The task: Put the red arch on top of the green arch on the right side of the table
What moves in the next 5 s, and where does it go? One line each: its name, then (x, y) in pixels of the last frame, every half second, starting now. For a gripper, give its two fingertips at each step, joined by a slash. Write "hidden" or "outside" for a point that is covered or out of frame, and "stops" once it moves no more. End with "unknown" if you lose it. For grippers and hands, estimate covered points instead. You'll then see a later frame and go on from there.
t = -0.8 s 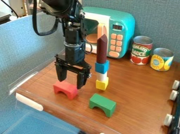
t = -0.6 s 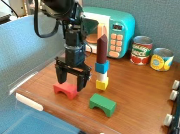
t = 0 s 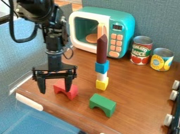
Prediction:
red arch block: (66, 90) (66, 90) (66, 90) (66, 90) (68, 91) (73, 83) (88, 77) (102, 81) (104, 87) (103, 93) (102, 96)
black robot gripper: (43, 93)/(67, 92) (48, 95)/(67, 84) (53, 94)/(68, 84) (57, 94)/(70, 83) (63, 96)/(71, 88) (69, 88)/(75, 81) (84, 82)/(91, 75) (98, 86)/(105, 78) (100, 92)/(107, 84) (99, 98)/(106, 90) (98, 102)/(106, 92)

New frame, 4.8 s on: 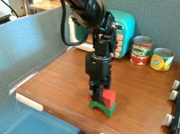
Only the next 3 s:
black robot gripper: (98, 102)/(105, 93) (99, 101)/(107, 91) (99, 101)/(109, 89) (100, 100)/(110, 87) (96, 94)/(112, 86) (91, 86)/(114, 85) (89, 81)/(115, 84)

